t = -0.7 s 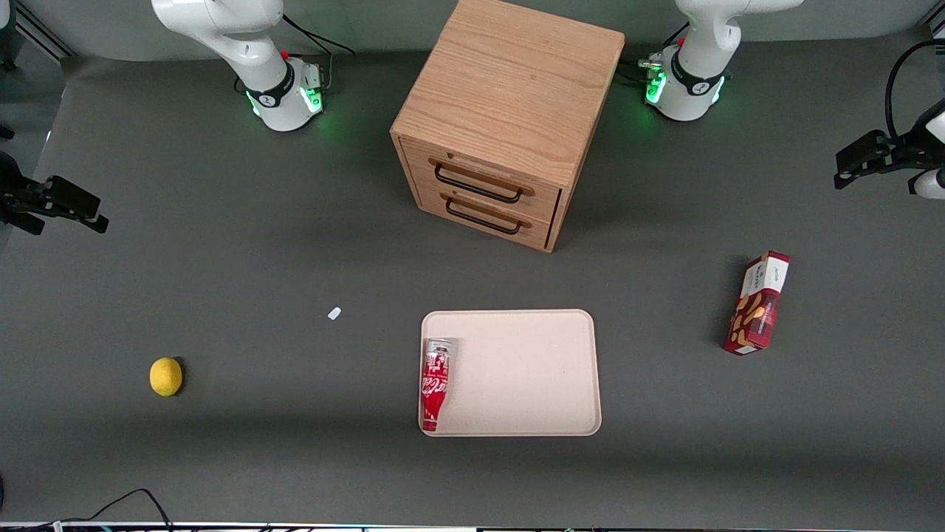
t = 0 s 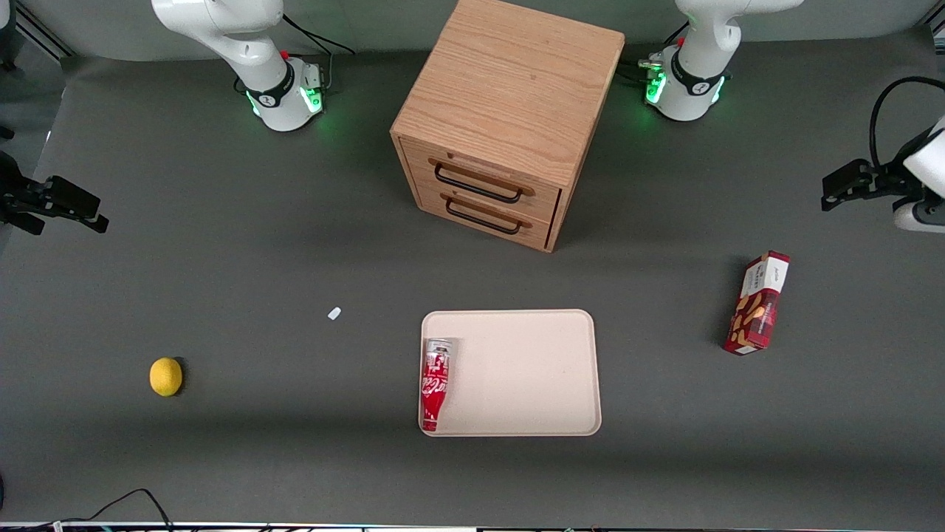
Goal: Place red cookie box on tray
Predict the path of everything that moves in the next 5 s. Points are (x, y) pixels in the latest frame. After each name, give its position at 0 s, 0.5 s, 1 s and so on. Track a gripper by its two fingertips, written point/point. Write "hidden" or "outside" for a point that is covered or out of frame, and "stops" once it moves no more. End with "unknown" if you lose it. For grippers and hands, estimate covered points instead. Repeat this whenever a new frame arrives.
red cookie box: (758, 303) (758, 303) (758, 303) (758, 303) (758, 303) (757, 303) (763, 303) (783, 304) (741, 304) (685, 304) (617, 342)
gripper: (825, 206)/(891, 212) (796, 254)/(855, 262) (753, 286)/(801, 302) (751, 295)/(795, 313) (744, 297)/(786, 313) (737, 301)/(775, 316) (752, 309)/(761, 313) (778, 310)/(786, 313) (766, 299)/(776, 302) (677, 315)/(686, 316) (602, 357)/(610, 358)

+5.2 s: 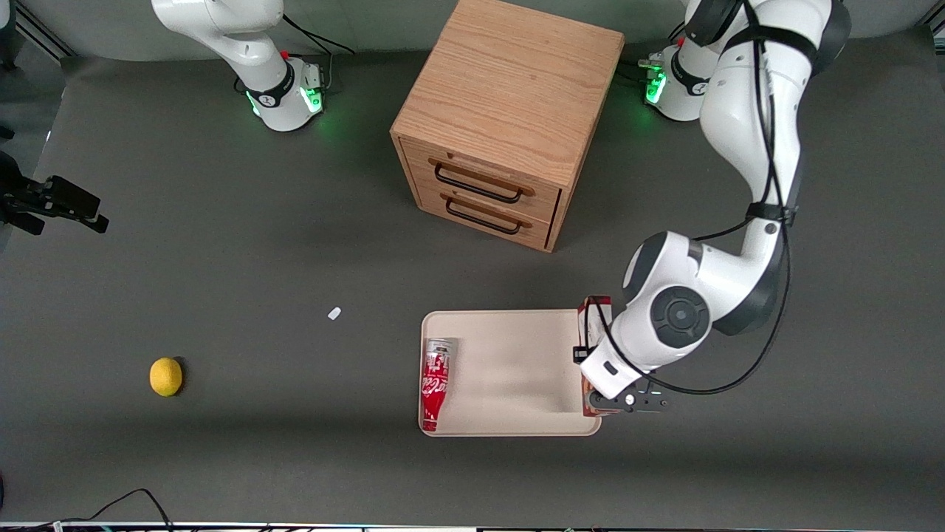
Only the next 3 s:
red cookie box: (600, 356) (588, 362) (581, 363) stops
gripper: (594, 365)/(602, 365) (584, 371)/(591, 371) (576, 370)/(584, 371) (563, 374)/(601, 376) (593, 379)/(642, 378) (725, 307)/(783, 301) (798, 233)/(864, 228)

